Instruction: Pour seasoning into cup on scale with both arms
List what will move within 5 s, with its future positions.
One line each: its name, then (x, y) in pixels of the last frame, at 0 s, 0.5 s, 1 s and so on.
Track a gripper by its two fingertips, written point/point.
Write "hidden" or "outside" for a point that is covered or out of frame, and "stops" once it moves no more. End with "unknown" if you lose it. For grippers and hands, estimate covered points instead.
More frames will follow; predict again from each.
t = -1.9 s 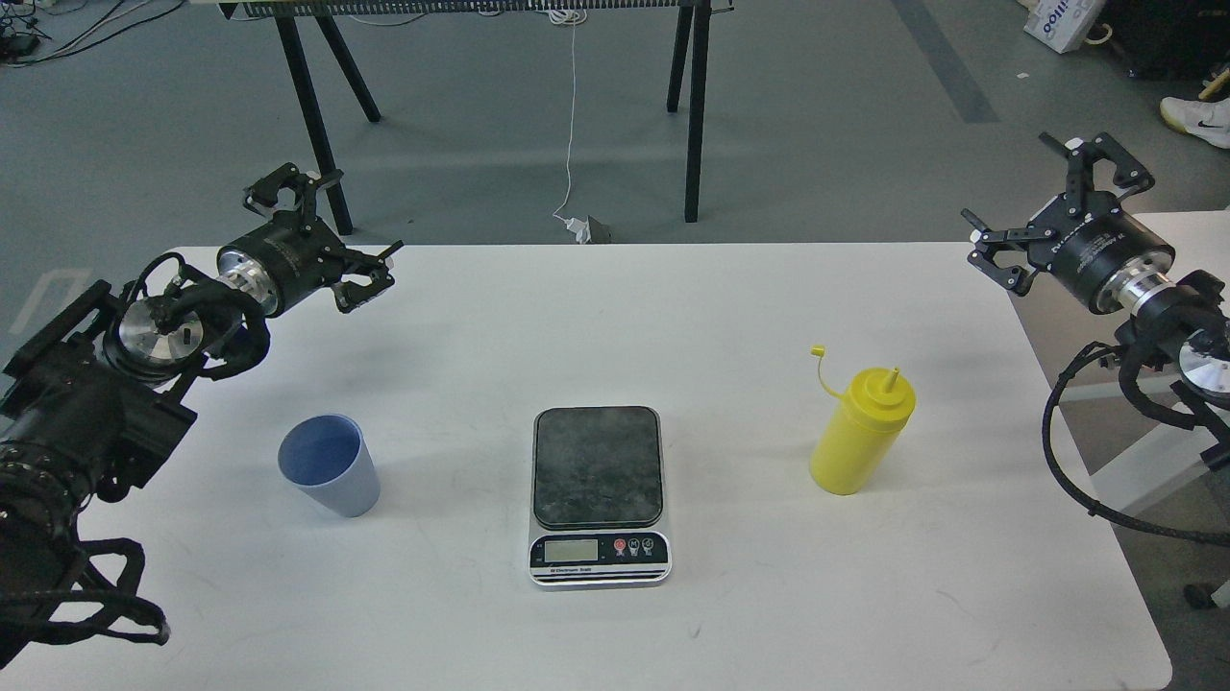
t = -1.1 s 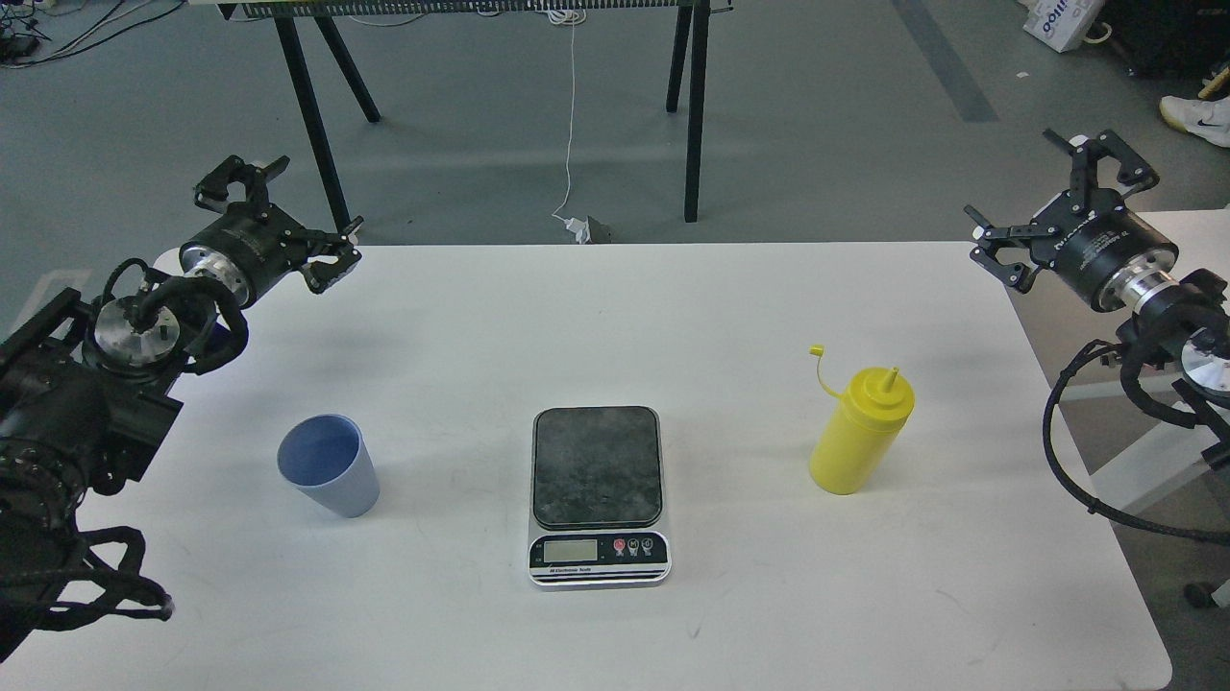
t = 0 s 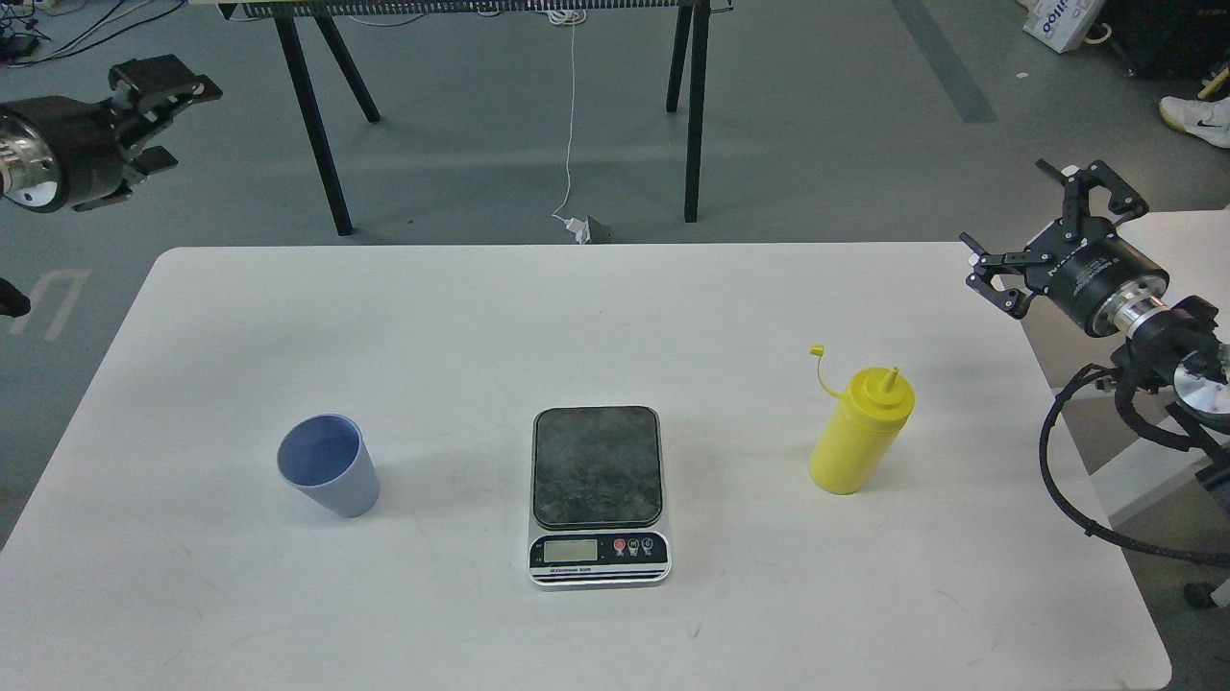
robot's left gripper: (219, 91)/(174, 152) outside/(39, 46) outside/(65, 27) (292, 120)/(212, 131) (293, 145)/(243, 197) (288, 180)/(256, 243) (339, 203)/(290, 223) (341, 328)/(281, 315) (306, 406)/(246, 385) (343, 431)/(288, 406) (342, 444)/(287, 420)
robot's right gripper: (1045, 164)/(973, 230) (1060, 172)/(988, 236) (1062, 176)/(990, 240) (1066, 180)/(994, 244) (1064, 205)/(994, 267) (1061, 211)/(992, 272) (1059, 215)/(990, 276) (1059, 227)/(991, 287) (1057, 247)/(991, 307) (1058, 240)/(991, 299) (1059, 238)/(992, 297)

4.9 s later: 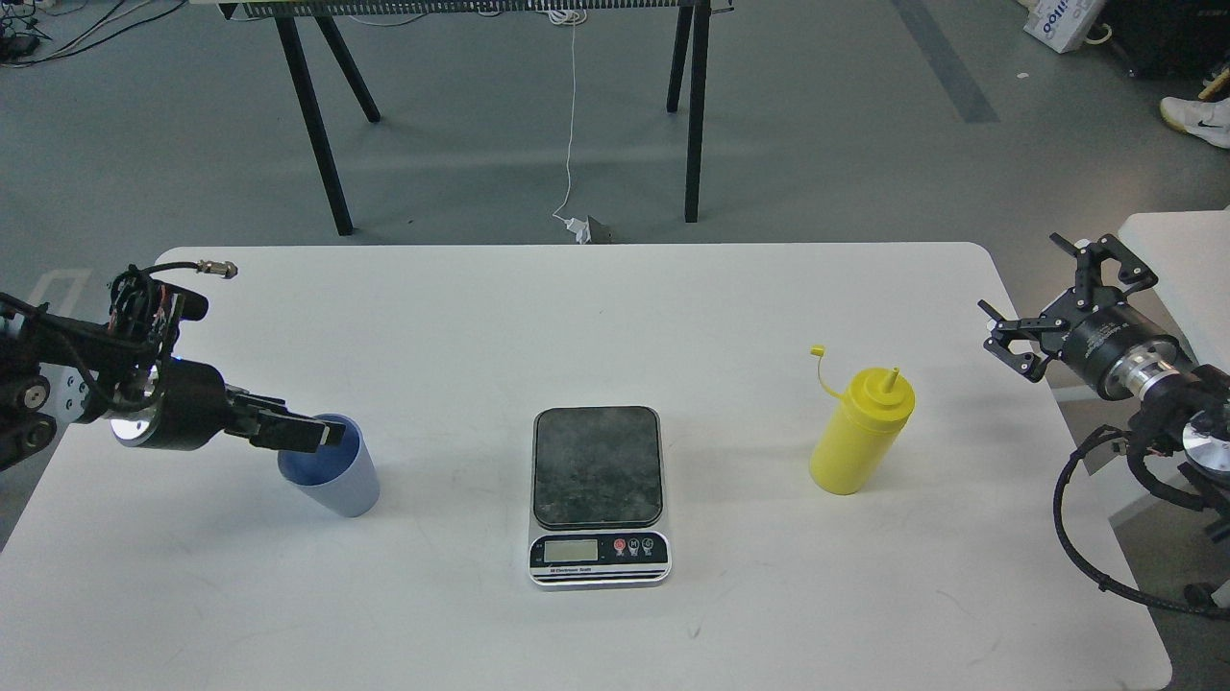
blue plastic cup: (331, 464) (332, 467) (332, 472) (329, 476) (329, 438) (441, 377) (589, 343) (607, 397) (575, 415) (580, 430) (582, 437)
robot's left gripper: (343, 439)/(288, 415) (356, 462)/(306, 439) (368, 461)/(326, 442) (354, 461)/(331, 450) (312, 427)/(310, 426) (375, 261)/(374, 261) (580, 335)/(578, 334) (605, 374)/(603, 372) (540, 395)/(538, 393) (570, 409)/(565, 405) (585, 426)/(550, 398)
robot's right gripper: (1059, 238)/(991, 297) (1060, 240)/(992, 299) (1061, 245)/(994, 304) (1059, 245)/(992, 305) (1059, 250)/(992, 309) (1058, 251)/(991, 310) (1069, 246)/(1001, 305) (1053, 259)/(987, 317) (1058, 264)/(992, 321) (1059, 269)/(993, 326) (1062, 273)/(996, 329)

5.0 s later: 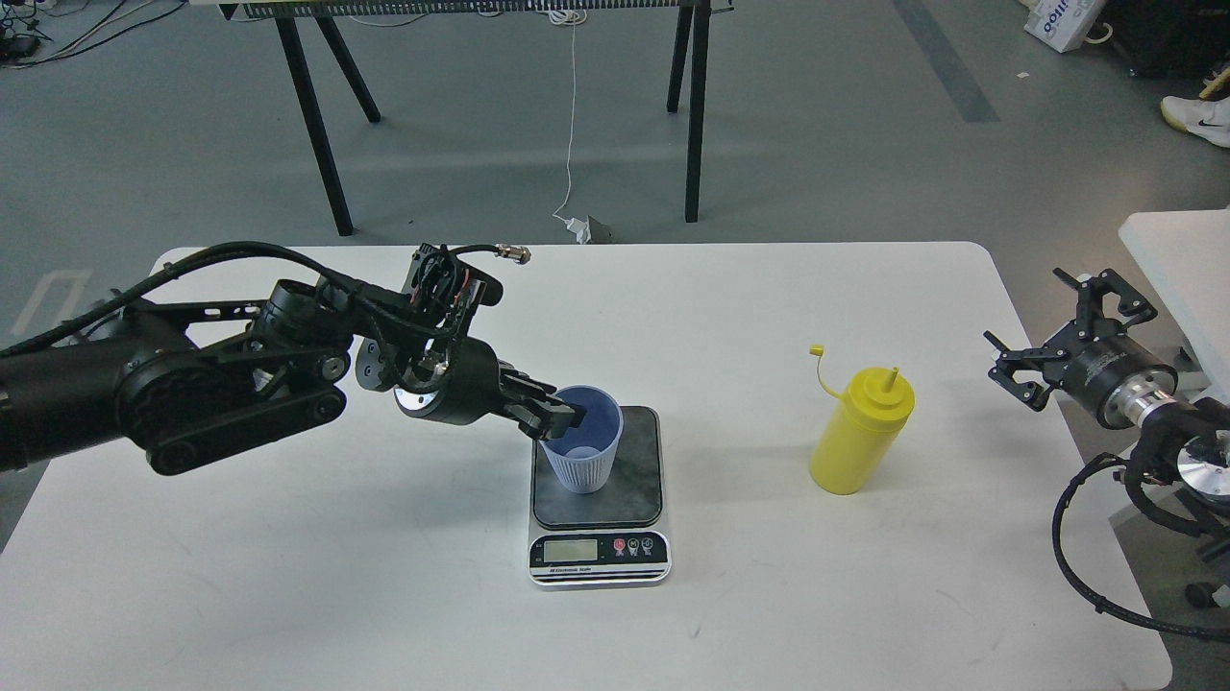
yellow squeeze bottle: (861, 432) (861, 432) (861, 432) (861, 432) (861, 432) (861, 432) (859, 432) (856, 428) (862, 345) (799, 223) (708, 180)
robot's left gripper: (586, 426)/(550, 397) (577, 264)/(516, 261) (368, 42)/(343, 110) (357, 91)/(336, 158) (367, 122)/(346, 187) (369, 143)/(348, 206) (369, 156)/(347, 218) (375, 168)/(354, 230) (383, 176)/(362, 237) (332, 125)/(333, 198) (283, 130)/(295, 204)
robot's right gripper: (1062, 274)/(996, 330) (1034, 213)/(973, 278) (1063, 225)/(992, 283) (1046, 419)/(985, 464) (947, 440)/(891, 485) (893, 426)/(840, 472) (865, 442)/(821, 481) (842, 451)/(835, 457) (855, 386)/(851, 390) (819, 196)/(819, 200) (728, 142)/(731, 145)

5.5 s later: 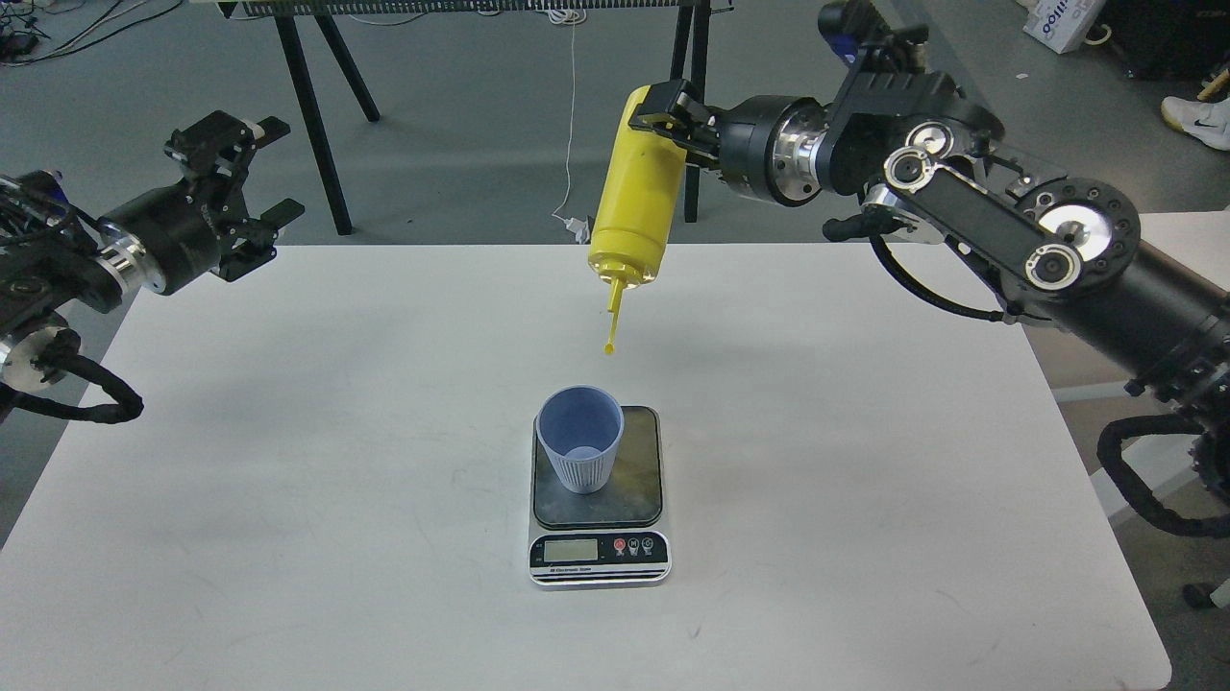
yellow squeeze bottle: (640, 186) (602, 216) (573, 234) (565, 220) (630, 102) (790, 209) (907, 340) (877, 391) (871, 410) stops
robot's right gripper: (654, 127)/(657, 130) (604, 156)/(608, 158) (571, 169)/(576, 171) (566, 164)/(571, 165) (667, 56)/(669, 61) (870, 193)/(867, 196) (875, 369)/(871, 371) (858, 416)/(841, 424) (867, 427)/(832, 446) (911, 439)/(852, 473) (1024, 410)/(956, 458)

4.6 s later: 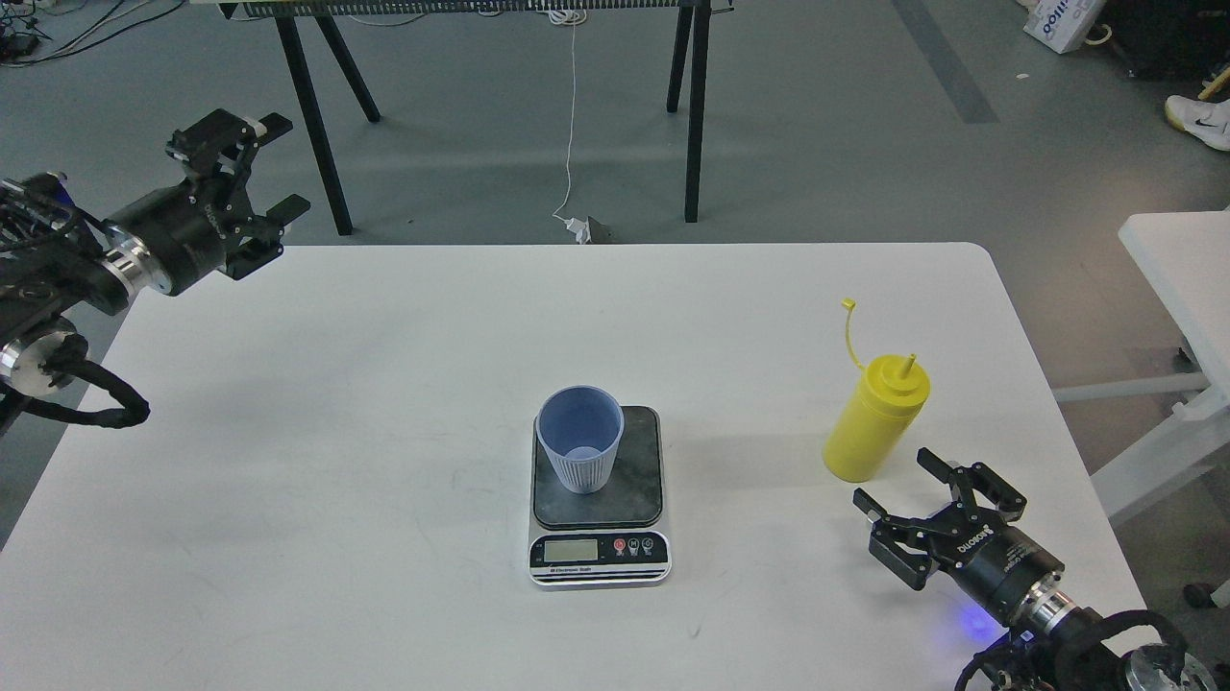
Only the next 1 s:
robot's left gripper: (289, 126)/(305, 200) (279, 121)/(301, 196) (246, 137)/(277, 212)
robot's right gripper: (925, 456)/(865, 492) (1045, 307)/(973, 365) (990, 171)/(924, 235)

